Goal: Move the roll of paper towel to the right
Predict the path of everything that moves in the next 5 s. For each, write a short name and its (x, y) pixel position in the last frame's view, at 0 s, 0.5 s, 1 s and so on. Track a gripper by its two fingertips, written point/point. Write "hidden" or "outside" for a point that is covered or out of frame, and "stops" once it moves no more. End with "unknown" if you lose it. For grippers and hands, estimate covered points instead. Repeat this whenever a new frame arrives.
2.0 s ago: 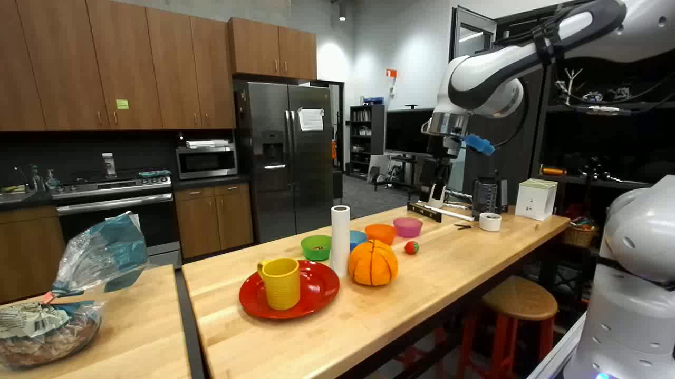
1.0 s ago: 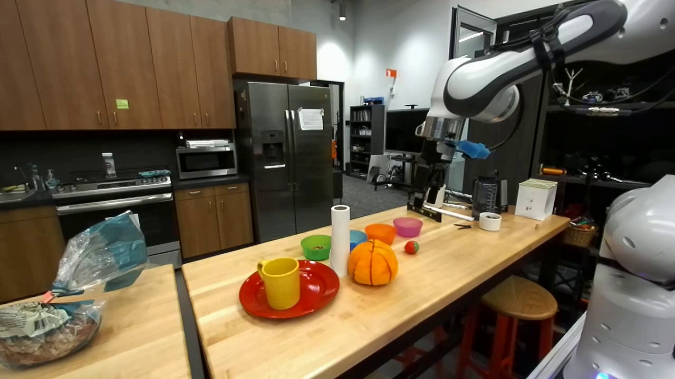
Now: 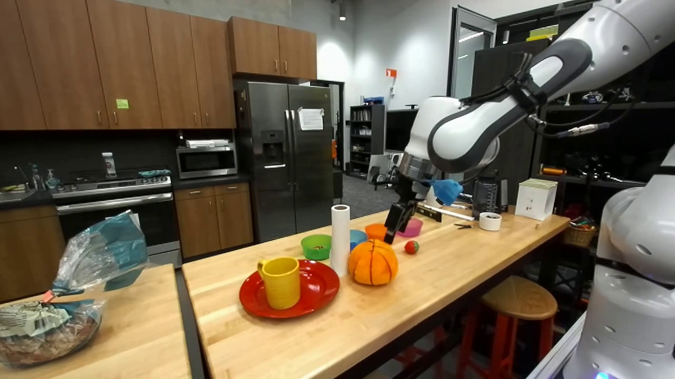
white paper towel roll: (340, 241) (340, 241) (340, 241) (340, 241) (340, 241) (340, 241) (340, 241) (338, 241) (337, 240) (337, 230) (341, 218)
gripper: (399, 233)/(387, 244) (375, 231)/(363, 244) (366, 225)/(352, 235) (367, 225)/(353, 236) (362, 227)/(348, 240) (358, 226)/(343, 238) (349, 220)/(334, 231) (342, 230)/(332, 237) (342, 230)/(333, 236) (343, 221)/(334, 227) (343, 206)/(334, 211)

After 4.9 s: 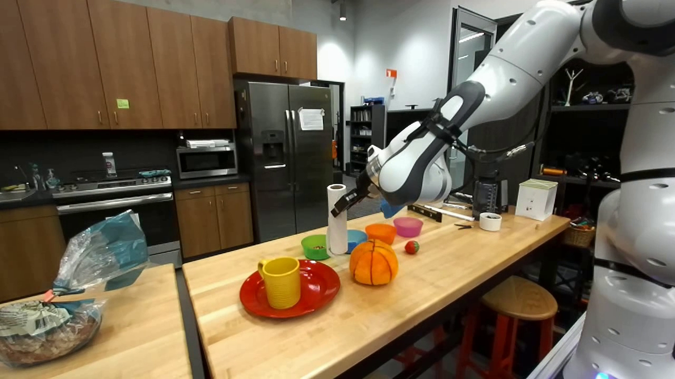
white paper towel roll: (336, 220) (352, 212) (367, 204) (383, 196) (401, 198) (418, 200) (425, 200) (430, 197) (442, 195) stops
gripper: (342, 210)/(332, 215) (353, 194)/(346, 201) (361, 178)/(358, 187) (380, 187)/(378, 196) (402, 189)/(401, 197) (415, 190)/(412, 197) (419, 188)/(413, 194) (426, 186)/(418, 191) (439, 185)/(430, 190) (444, 186)/(436, 191) (444, 185)/(435, 190)

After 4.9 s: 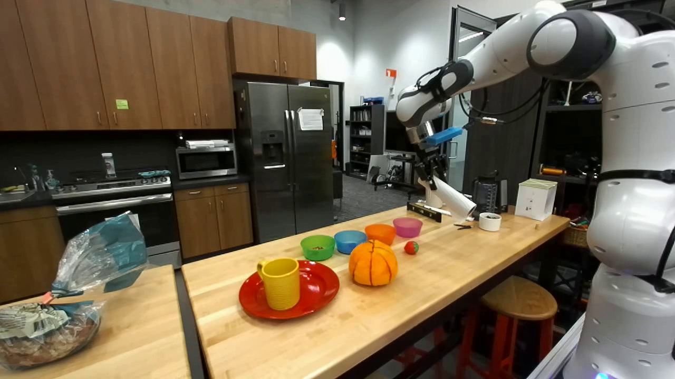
white paper towel roll: (447, 196) (447, 196) (446, 196) (443, 196) (439, 196) (436, 198) (432, 201) (430, 204) (433, 209) (435, 213) (436, 214)
gripper: (444, 185)/(435, 190) (444, 185)/(435, 190) (444, 186)/(435, 191) (440, 187)/(431, 192) (438, 182)/(429, 187) (435, 185)/(427, 190) (429, 189)/(421, 195) (428, 193)/(419, 199) (431, 197)/(423, 203) (433, 203)/(424, 208) (433, 204)/(424, 209)

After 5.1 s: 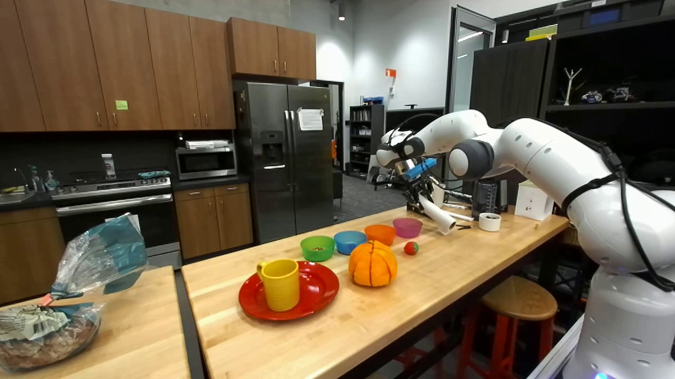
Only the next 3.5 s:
gripper: (433, 203)/(424, 209) (433, 203)/(424, 209) (434, 201)/(422, 209) (435, 199)/(420, 209) (434, 199)/(419, 209) (431, 193)/(416, 203) (429, 189)/(416, 198) (432, 191)/(420, 199)

